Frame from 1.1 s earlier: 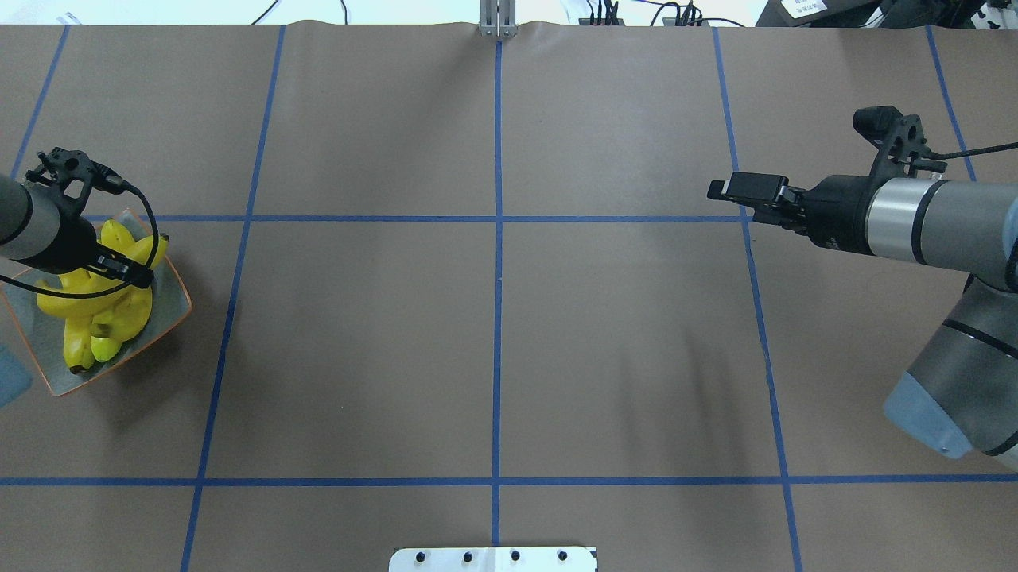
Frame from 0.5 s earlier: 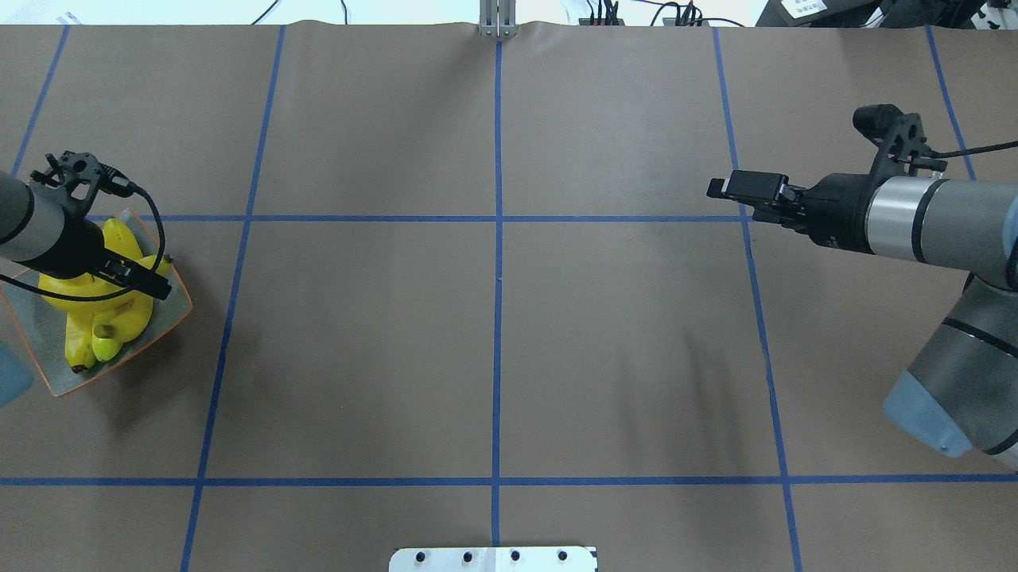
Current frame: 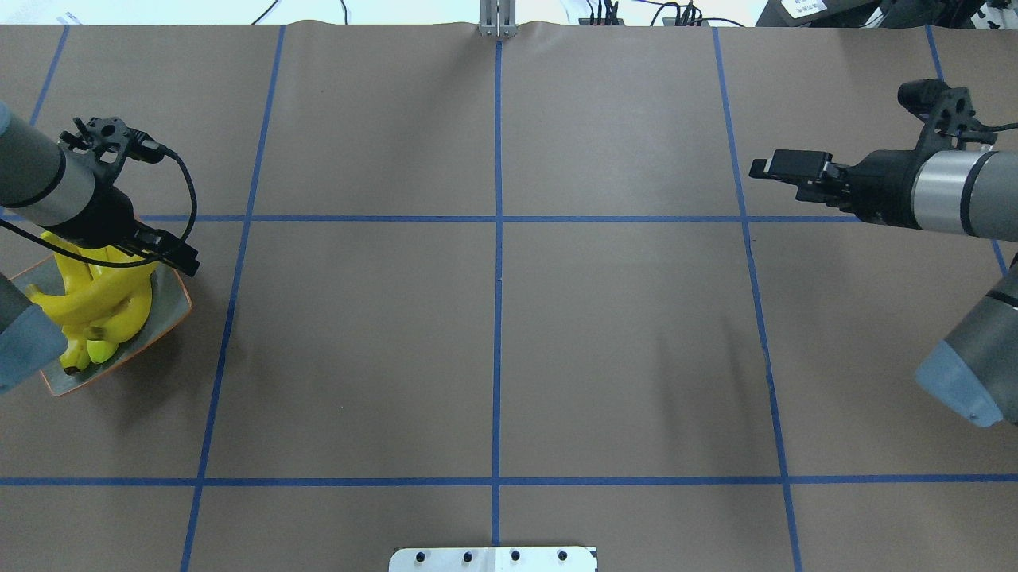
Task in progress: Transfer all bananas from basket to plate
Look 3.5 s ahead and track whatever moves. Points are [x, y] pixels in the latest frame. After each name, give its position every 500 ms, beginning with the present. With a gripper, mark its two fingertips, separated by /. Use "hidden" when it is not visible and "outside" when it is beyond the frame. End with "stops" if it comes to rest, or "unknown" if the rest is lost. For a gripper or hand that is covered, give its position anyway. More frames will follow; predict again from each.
robot's left gripper: [136, 251]/[191, 270] [102, 204]/[163, 220] [42, 153]/[111, 166] outside/[49, 142] outside/[9, 157] outside outside outside
robot's right gripper: [753, 171]/[798, 192] [860, 146]/[912, 160] [975, 163]/outside outside outside outside stops

